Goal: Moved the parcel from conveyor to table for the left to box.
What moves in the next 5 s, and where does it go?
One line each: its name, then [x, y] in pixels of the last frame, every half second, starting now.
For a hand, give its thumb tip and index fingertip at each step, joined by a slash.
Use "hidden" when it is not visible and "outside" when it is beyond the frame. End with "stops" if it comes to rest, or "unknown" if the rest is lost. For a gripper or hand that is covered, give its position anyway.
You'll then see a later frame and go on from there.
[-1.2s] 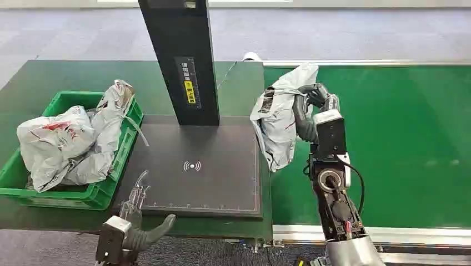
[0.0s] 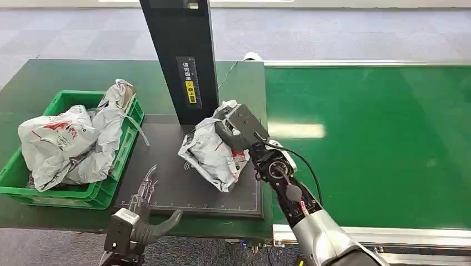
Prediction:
white plastic parcel with red print: [216, 147] [208, 153] [209, 157] [213, 158] [213, 158] [213, 158] [215, 157] [220, 155] [229, 154] [229, 157] [182, 131]
left robot hand: [180, 212]/[155, 166] [181, 211]/[157, 167] [161, 209]/[129, 171] [126, 204]/[82, 173] [118, 188]/[75, 156] [190, 183]/[178, 145] [222, 184]/[216, 155] [231, 184]/[229, 163] [237, 183]/[240, 172] [234, 181]/[236, 174] [163, 151]/[159, 143]
right robot hand: [218, 125]/[219, 112] [204, 133]/[211, 99] [218, 151]/[228, 103] [251, 173]/[261, 117] [277, 187]/[290, 129] [280, 180]/[288, 124] [280, 178]/[285, 125] [279, 176]/[284, 124] [280, 172]/[283, 121] [279, 171]/[280, 119] [282, 175]/[284, 124]

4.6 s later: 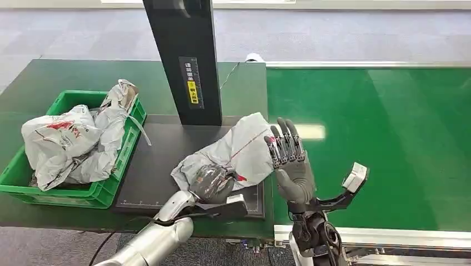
white plastic parcel with red print: [228, 157] [170, 125] [116, 103] [59, 87] [38, 75] [18, 64] [11, 57] [50, 67] [56, 81] [63, 94] [68, 105]
left robot hand: [233, 180]/[235, 174] [146, 143]/[141, 135] [84, 137]/[77, 130] [25, 132]/[15, 121] outside outside outside [32, 72]/[24, 65] [34, 78]/[23, 77] [35, 85]/[23, 89] [37, 90]/[22, 99]
right robot hand: [279, 170]/[280, 119] [283, 176]/[285, 125] [283, 176]/[285, 125] [280, 174]/[284, 124] [278, 175]/[281, 126] [276, 176]/[278, 127] [274, 177]/[276, 128] [274, 177]/[276, 128] [277, 178]/[279, 130] [280, 179]/[282, 132] [282, 180]/[284, 134]

